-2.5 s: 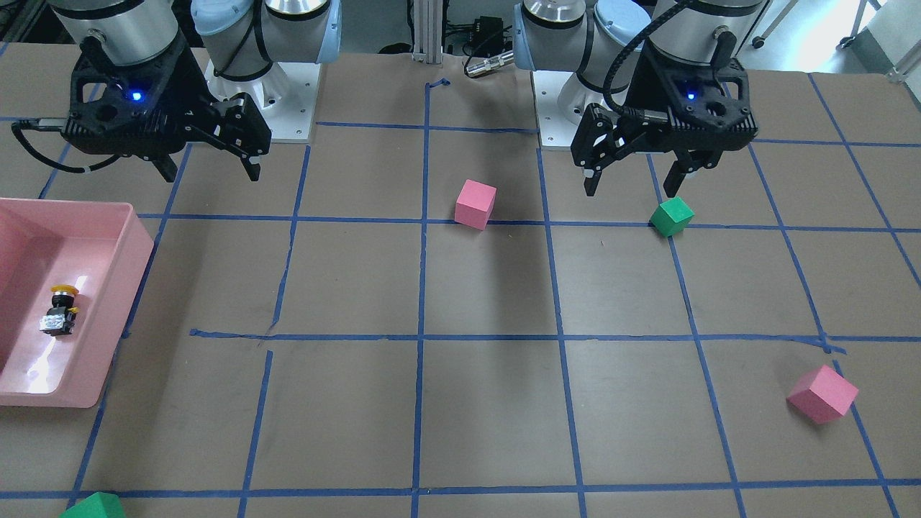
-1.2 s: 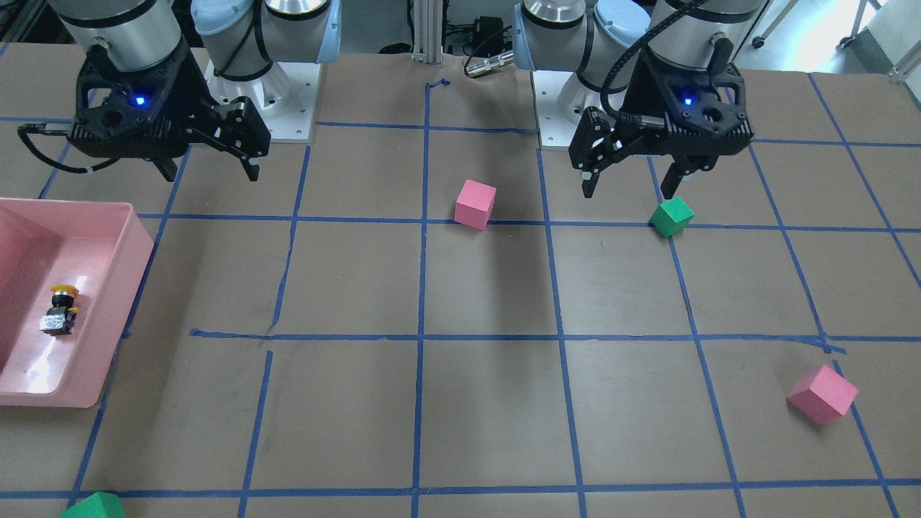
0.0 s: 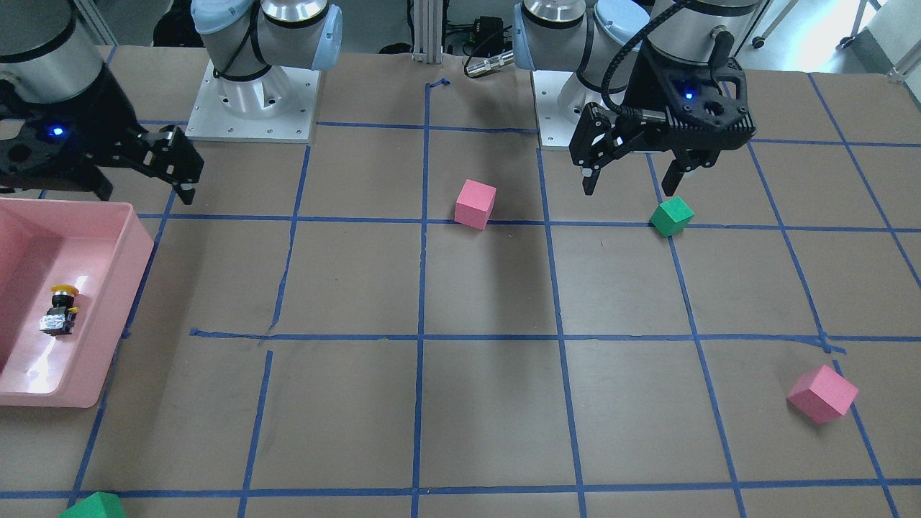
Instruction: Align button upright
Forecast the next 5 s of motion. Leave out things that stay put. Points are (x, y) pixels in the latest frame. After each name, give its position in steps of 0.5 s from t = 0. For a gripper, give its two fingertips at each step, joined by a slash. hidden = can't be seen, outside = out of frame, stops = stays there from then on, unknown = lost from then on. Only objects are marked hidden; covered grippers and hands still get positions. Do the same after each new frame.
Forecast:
yellow-capped black push button: (59, 311) (59, 311) (59, 311) (59, 311) (59, 311) (58, 310) (41, 303) (40, 300) (64, 307) (124, 323) (326, 378)
robot's right gripper: (186, 198)/(109, 194) (73, 244)/(1, 237) (46, 286)/outside (57, 301)/outside (70, 312)/(14, 304) (82, 311)/(31, 304) (69, 308)/(46, 304) (38, 283)/(14, 279) (52, 290)/(21, 287) (239, 337)/(212, 337) (373, 370)/(350, 369)

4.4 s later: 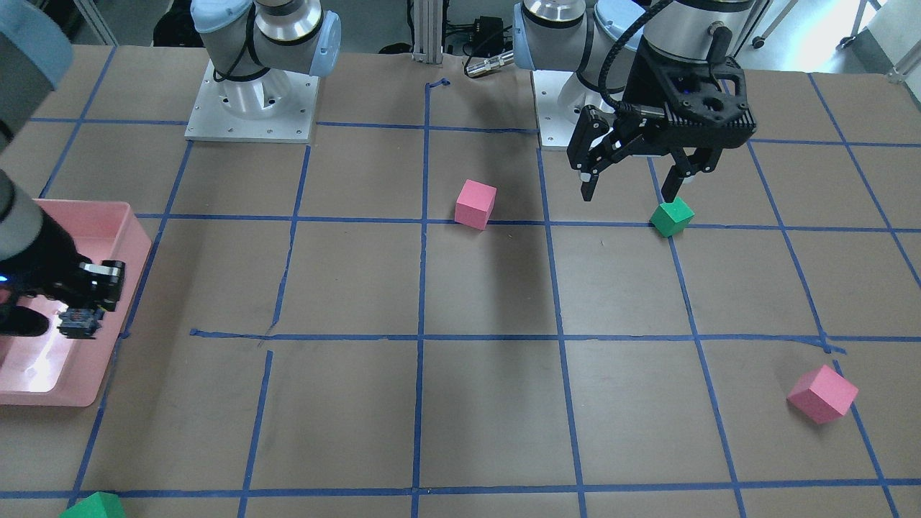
yellow-capped black push button: (83, 312) (286, 367) (379, 385) (407, 382) (430, 380) stops
robot's left gripper: (662, 198)/(588, 198) (663, 198)/(589, 199) (663, 198)/(589, 199) (663, 199)/(589, 200) (658, 204)/(585, 205) (649, 198)/(579, 201) (610, 206)/(542, 211) (549, 230)/(486, 234) (510, 245)/(452, 244) (498, 247)/(439, 246) (494, 256)/(436, 255)
robot's right gripper: (204, 327)/(175, 327) (357, 369)/(333, 367) (412, 376)/(391, 374) (439, 378)/(418, 375) (452, 376)/(405, 373) (416, 353)/(357, 354) (332, 317)/(264, 320) (277, 248)/(202, 247) (272, 238)/(197, 236) (269, 219)/(194, 217) (268, 207)/(194, 204)

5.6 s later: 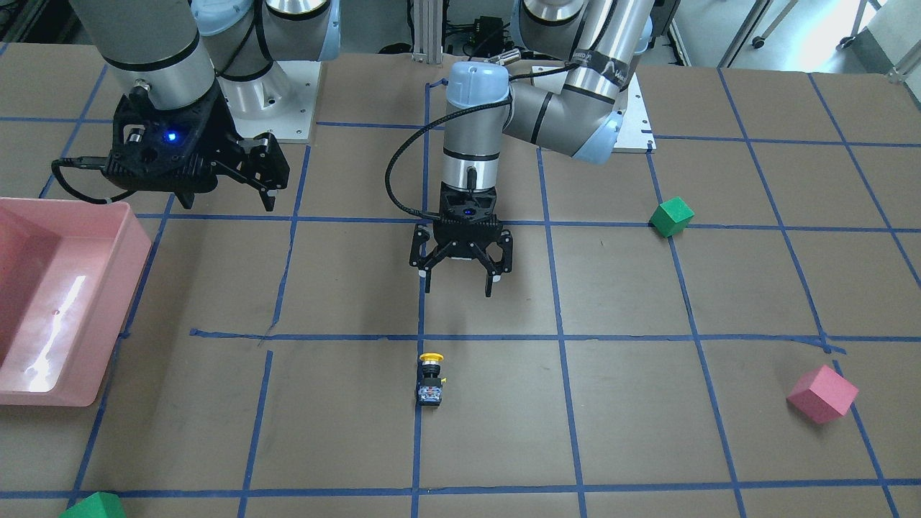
yellow-capped black push button: (430, 380) (430, 380) (430, 380) (430, 380) (430, 380) (429, 376) (428, 372) (427, 366) (420, 345) (413, 324) (408, 313)
robot's left gripper: (485, 293)/(429, 291) (471, 335)/(417, 332) (465, 360)/(415, 358) (461, 370)/(411, 368) (453, 373)/(416, 371) (445, 374)/(421, 372) (444, 373)/(419, 371) (444, 360)/(418, 357) (445, 325)/(420, 324) (423, 300)/(400, 306) (410, 298)/(394, 313)

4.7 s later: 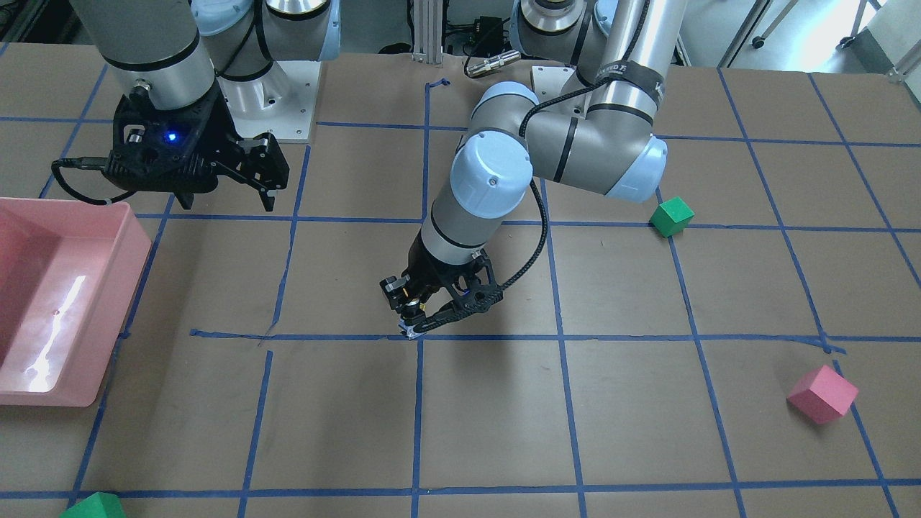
robot's left gripper: (418, 300)/(397, 310) (406, 298)/(393, 316) (411, 304)/(401, 325) (413, 300)/(404, 320) (423, 289)/(402, 331) (459, 297)/(431, 336) (542, 280)/(491, 294) (611, 235)/(543, 235) (624, 182)/(548, 178) (625, 193)/(549, 185) (629, 185)/(553, 176)

